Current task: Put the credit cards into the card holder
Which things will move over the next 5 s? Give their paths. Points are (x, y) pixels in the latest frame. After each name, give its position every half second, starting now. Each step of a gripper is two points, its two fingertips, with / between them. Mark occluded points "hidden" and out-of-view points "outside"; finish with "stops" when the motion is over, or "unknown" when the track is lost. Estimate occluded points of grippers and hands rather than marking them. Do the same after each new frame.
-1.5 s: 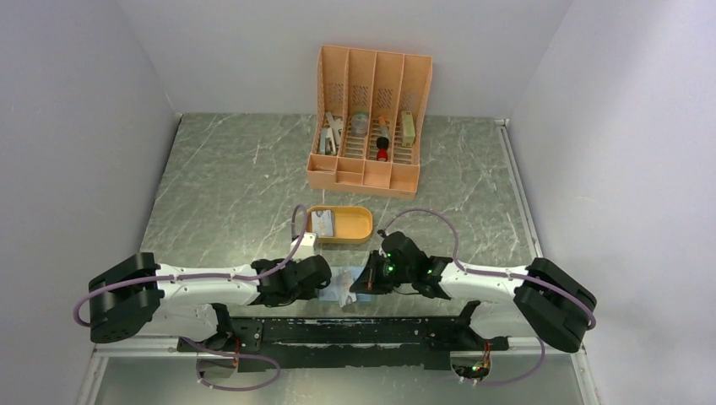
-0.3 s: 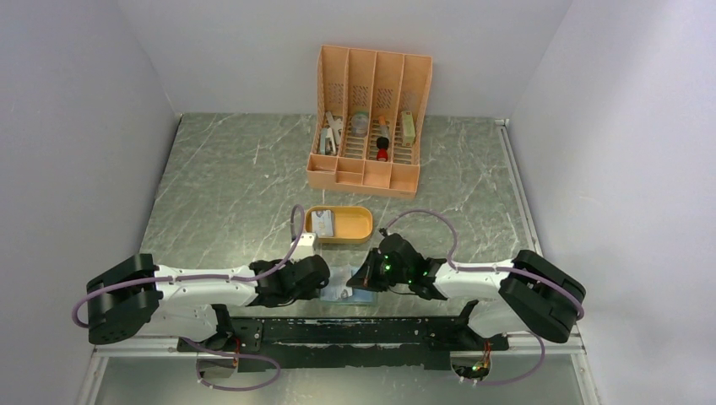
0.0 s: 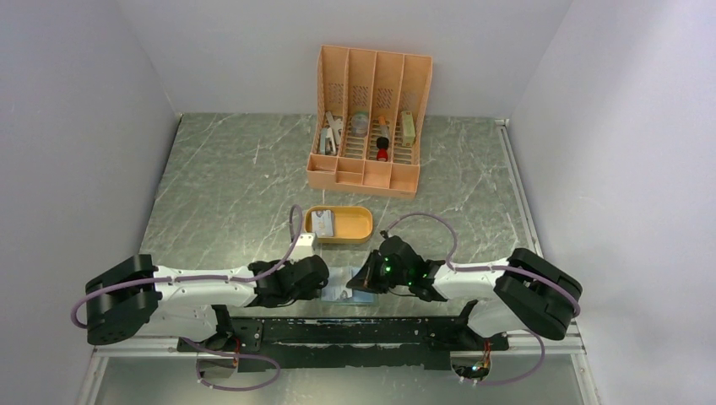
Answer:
robot's right gripper: (348, 285)/(349, 285) (341, 287)/(350, 290) (333, 289)/(344, 292) (329, 290)/(342, 291) (323, 290)/(338, 290) (326, 288)/(346, 287) (346, 264)/(366, 262) (366, 268)/(381, 266) (379, 272)/(380, 272) (372, 268)/(372, 268) (352, 272)/(352, 272)

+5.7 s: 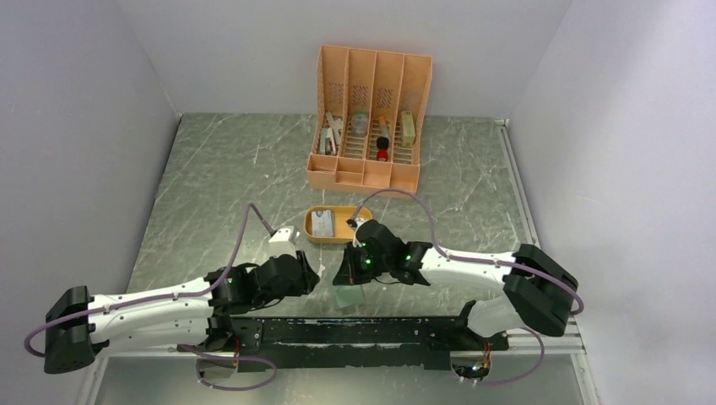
green card holder: (348, 291) (348, 291) (348, 291) (347, 290) (345, 288) (345, 286) (344, 286) (343, 285) (343, 285) (345, 284) (344, 274)
robot's left gripper: (309, 277)/(318, 277) (303, 278)/(313, 277) (312, 280)/(327, 281) (321, 281)/(337, 285) (322, 283)/(337, 287) (326, 286)/(330, 287) stops
robot's right gripper: (335, 282)/(335, 282) (322, 286)/(340, 281) (351, 288)/(365, 283) (350, 292)/(367, 288) (347, 295)/(366, 289) (347, 295)/(366, 289) (346, 295)/(365, 291) (345, 293)/(363, 292) (344, 294)/(358, 296) (347, 291)/(356, 294) (349, 291)/(352, 291)

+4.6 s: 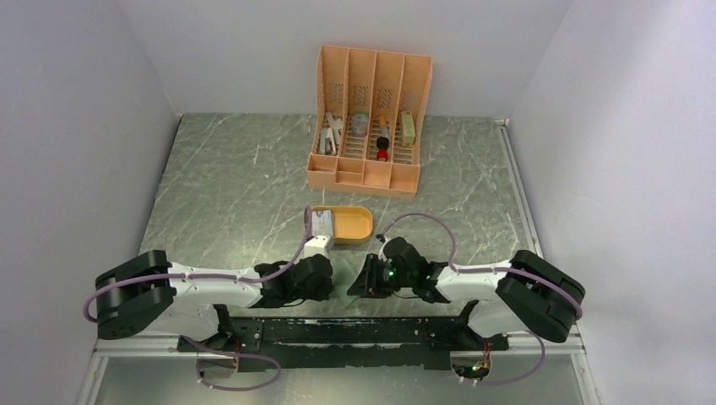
green card holder: (346, 284) (343, 270) (345, 206) (365, 158) (381, 144) (381, 141) (375, 139) (373, 139) (364, 134) (328, 149) (276, 174)
robot's left gripper: (332, 288)/(332, 288) (326, 288)/(326, 288) (293, 220)/(312, 219) (293, 186)/(321, 190) (320, 177)/(345, 187) (357, 151)/(388, 155) (364, 143)/(394, 137) (354, 146)/(385, 138) (369, 153)/(387, 149) (354, 155)/(358, 154) (289, 177)/(292, 178)
robot's right gripper: (348, 292)/(354, 293) (349, 288)/(353, 288) (349, 222)/(353, 219) (375, 173)/(380, 170) (394, 162)/(400, 159) (387, 159)/(393, 156) (383, 158)/(389, 155) (381, 158)/(387, 155) (374, 159)/(380, 156) (343, 186)/(375, 156) (340, 202)/(362, 174)

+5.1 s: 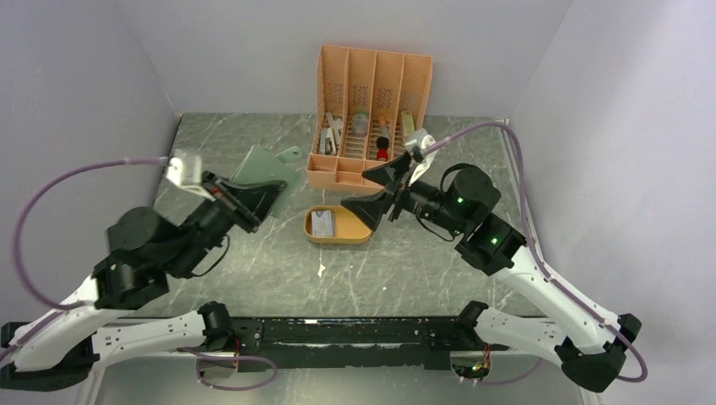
green card holder: (266, 179) (294, 204) (313, 210) (313, 207) (312, 203) (317, 191) (318, 190) (316, 190) (308, 191) (309, 200) (309, 205)
robot's left gripper: (284, 179)/(287, 180) (309, 212)/(310, 217) (335, 212)/(336, 216) (334, 211)/(334, 215) (334, 205)/(334, 209) (322, 191)/(328, 212) (322, 193)/(325, 209) (327, 194)/(328, 200) (319, 199)/(319, 201) (311, 206)/(312, 208) (310, 211)/(311, 213)
robot's right gripper: (341, 200)/(361, 173) (348, 220)/(335, 199) (346, 233)/(335, 221) (333, 231)/(328, 226) (315, 235)/(311, 227) (316, 224)/(315, 221) (317, 222)/(317, 219) (318, 219)/(318, 216) (337, 229)/(340, 215) (353, 204)/(360, 193) (344, 201)/(350, 195)

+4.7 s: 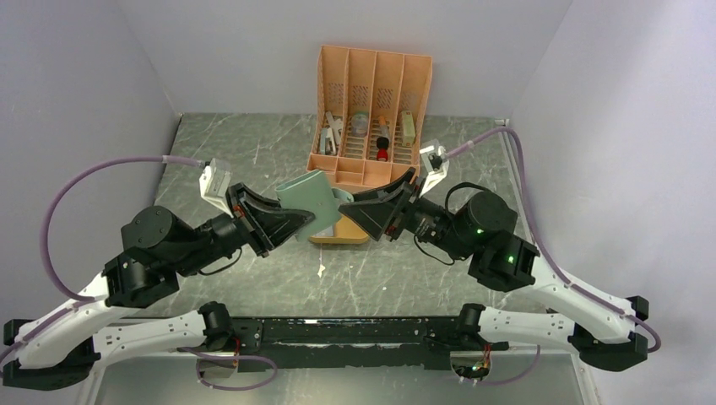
green card holder: (310, 205) (308, 205) (307, 206) (305, 207) (303, 207) (308, 198) (316, 199) (325, 201) stops
robot's left gripper: (313, 210)/(314, 212) (310, 212)/(311, 213) (310, 212)/(311, 214) (308, 213)/(309, 214) (307, 213)/(308, 214) (312, 205)/(313, 206) (328, 204)/(329, 205) (328, 207)/(329, 209) stops

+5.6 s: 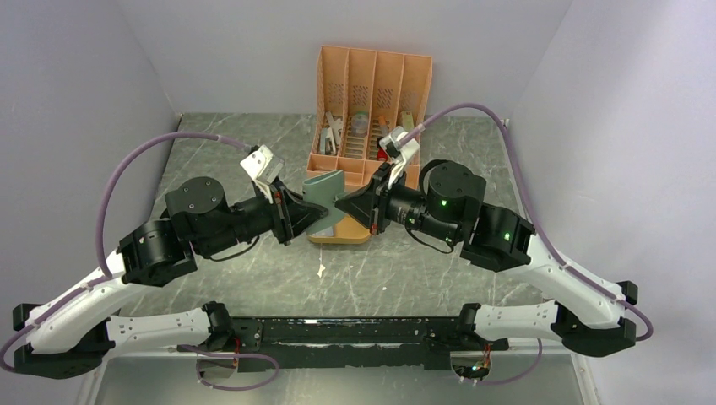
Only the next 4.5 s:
green card holder: (326, 202) (326, 203) (326, 204) (329, 206) (321, 213) (312, 231) (310, 244) (312, 243) (313, 233) (316, 228)
robot's left gripper: (328, 210)/(330, 211) (328, 209)/(330, 211) (330, 213)/(332, 214) (331, 214)/(333, 215) (327, 217)/(328, 218) (307, 240)/(308, 241) (316, 252)/(316, 254) (316, 253)/(316, 255) (316, 235)/(314, 259) (319, 230)/(318, 244)
robot's right gripper: (335, 202)/(335, 202) (332, 200)/(333, 200) (333, 203)/(333, 203) (335, 205)/(335, 205) (320, 222)/(342, 202) (343, 250)/(356, 223) (333, 264)/(339, 237) (324, 263)/(323, 251) (324, 250)/(324, 247) (328, 242)/(329, 238)

